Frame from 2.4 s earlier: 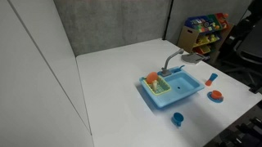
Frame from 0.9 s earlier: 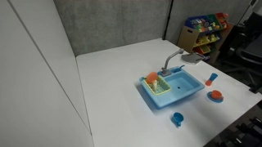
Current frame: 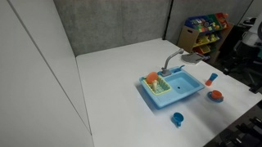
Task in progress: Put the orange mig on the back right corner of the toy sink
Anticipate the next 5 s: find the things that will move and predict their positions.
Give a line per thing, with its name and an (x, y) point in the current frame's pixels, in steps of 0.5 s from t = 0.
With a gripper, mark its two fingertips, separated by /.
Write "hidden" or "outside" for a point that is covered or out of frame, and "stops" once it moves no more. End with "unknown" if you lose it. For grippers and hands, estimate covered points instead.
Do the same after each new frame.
orange toy mug: (217, 95) (217, 95) (217, 95) (217, 95) (217, 95) (217, 95) (217, 95) (217, 95) (217, 95) (215, 90) (213, 82)
gripper: (238, 73)/(226, 75) (234, 82)/(222, 84) (231, 85)/(219, 87) (230, 85)/(217, 87) (226, 86)/(214, 88) (224, 89)/(213, 91) (222, 91)/(211, 93) (222, 94)/(211, 95) (220, 95)/(213, 96) (219, 90)/(212, 91) (216, 82)/(209, 83)

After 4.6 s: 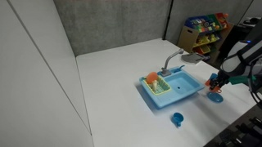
orange toy mug: (215, 89) (212, 81) (207, 82) (203, 84) stops
gripper: (218, 88)/(212, 90) (215, 81)/(209, 82) (211, 80)/(204, 82) (206, 83)/(200, 85) (206, 83)/(199, 85) (207, 82)/(200, 84) (209, 82)/(202, 84) (208, 82)/(201, 84) (207, 81)/(200, 83) stops

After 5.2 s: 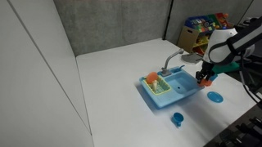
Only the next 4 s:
gripper: (206, 81)/(199, 83) (207, 81)/(200, 83) (209, 80)/(199, 83) (209, 80)/(198, 83) (210, 79)/(198, 82) (214, 75)/(202, 78) (223, 67)/(210, 70) (229, 58)/(216, 62) (246, 44)/(231, 48)

